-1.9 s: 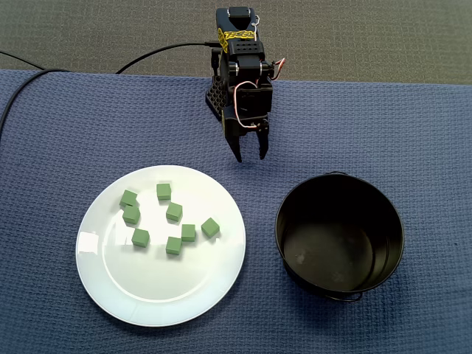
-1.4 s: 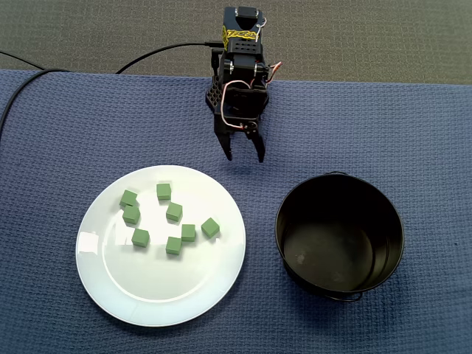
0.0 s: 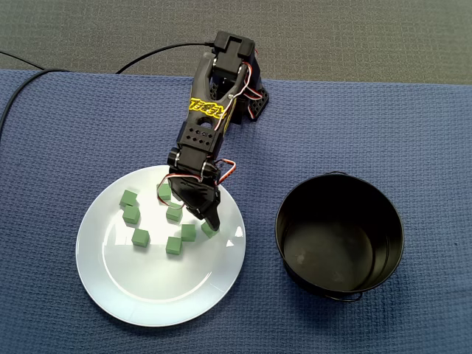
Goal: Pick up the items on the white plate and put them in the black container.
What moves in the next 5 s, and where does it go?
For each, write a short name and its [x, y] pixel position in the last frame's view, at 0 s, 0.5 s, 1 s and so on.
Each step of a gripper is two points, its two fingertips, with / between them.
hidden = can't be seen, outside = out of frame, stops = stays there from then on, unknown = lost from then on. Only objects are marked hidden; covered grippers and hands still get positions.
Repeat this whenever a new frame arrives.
green cube: [210, 228] [210, 228] [208, 223] [201, 201] [308, 153] [326, 222] [337, 246] stops
gripper: [191, 209]/[203, 225] [192, 218]/[202, 233] [196, 219]/[198, 222] [196, 196]/[197, 198] [301, 159]/[303, 160] [320, 224]/[322, 225] [301, 195]/[324, 203] [187, 194]/[216, 199] [168, 216]/[195, 224] [164, 230]/[191, 238] [170, 236]/[184, 241]

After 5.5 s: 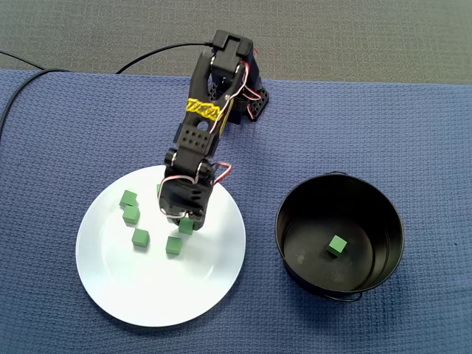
green cube: [187, 226] [229, 174] [334, 212] [334, 246] [334, 258] [334, 271] [333, 282] stops
green cube: [173, 246] [173, 246] [173, 246] [173, 246] [173, 246] [173, 246] [173, 246] hidden hidden [218, 149] [330, 186]
gripper: [179, 228]/[181, 229] [218, 177]/[220, 178] [332, 209]/[334, 211] [330, 235]/[335, 239] [252, 210]/[263, 229] [168, 223]/[157, 250] [175, 229]/[166, 258] [176, 233]/[170, 254] [174, 233]/[174, 236] [172, 170]/[172, 171] [346, 172]/[349, 172]

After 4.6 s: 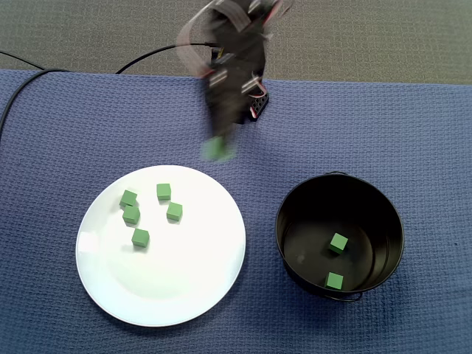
green cube: [218, 149] [358, 195] [350, 244] [361, 260] stops
green cube: [174, 212] [174, 212] [174, 212] [174, 212] [174, 212] [174, 212] [174, 212] [175, 205] [179, 174] [227, 125] [346, 198]
gripper: [215, 150]/[216, 150] [351, 193]/[354, 194] [342, 230]/[353, 235] [240, 170]/[274, 177] [167, 178]/[193, 188] [156, 200]/[179, 212] [157, 206]/[178, 219] [160, 212]/[166, 216] [162, 218]/[164, 220] [217, 130]/[218, 130] [340, 198]/[342, 199]

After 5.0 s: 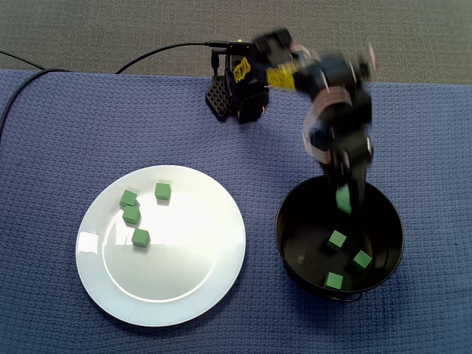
green cube: [346, 198] [330, 257] [332, 266] stops
green cube: [162, 191] [162, 191] [162, 191] [162, 191] [162, 191] [163, 190] [164, 188] [158, 144] [272, 173] [300, 197] [300, 215]
gripper: [340, 198]/[342, 199] [326, 224]/[340, 241] [184, 144]/[175, 156] [141, 154]/[128, 178] [156, 172]/[151, 196] [164, 179]/[161, 194] [168, 182]/[168, 184] [152, 150]/[151, 151] [278, 155]/[279, 156] [302, 214]/[304, 216] [272, 174]/[304, 190]

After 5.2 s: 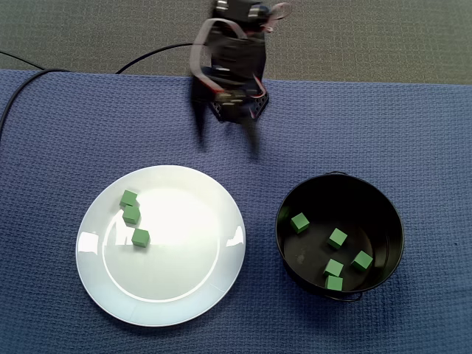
green cube: [128, 198] [128, 198] [128, 198] [128, 199] [128, 199] [126, 198] [126, 191] [179, 183] [305, 221] [314, 255] [297, 261]
gripper: [204, 149]/[236, 163] [127, 151]/[158, 163] [98, 184]/[127, 198] [98, 192]/[126, 206] [105, 199]/[131, 212] [105, 199]/[108, 200] [116, 192]/[118, 194] [166, 169]/[167, 170] [326, 222]/[327, 224] [319, 232]/[337, 259] [149, 153]/[132, 165]

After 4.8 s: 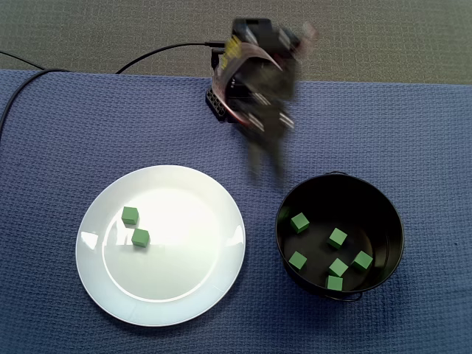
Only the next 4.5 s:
green cube: [130, 215] [130, 215] [130, 215] [130, 215] hidden hidden [237, 118] [314, 170] [333, 210] [335, 217]
gripper: [248, 183]/[257, 199] [105, 162]/[79, 190] [123, 185]/[111, 214] [126, 194]/[121, 211] [135, 201]/[132, 212] [136, 200]/[135, 202] [141, 129]/[141, 130] [329, 172]/[332, 172] [328, 218]/[331, 218] [296, 191]/[331, 190]

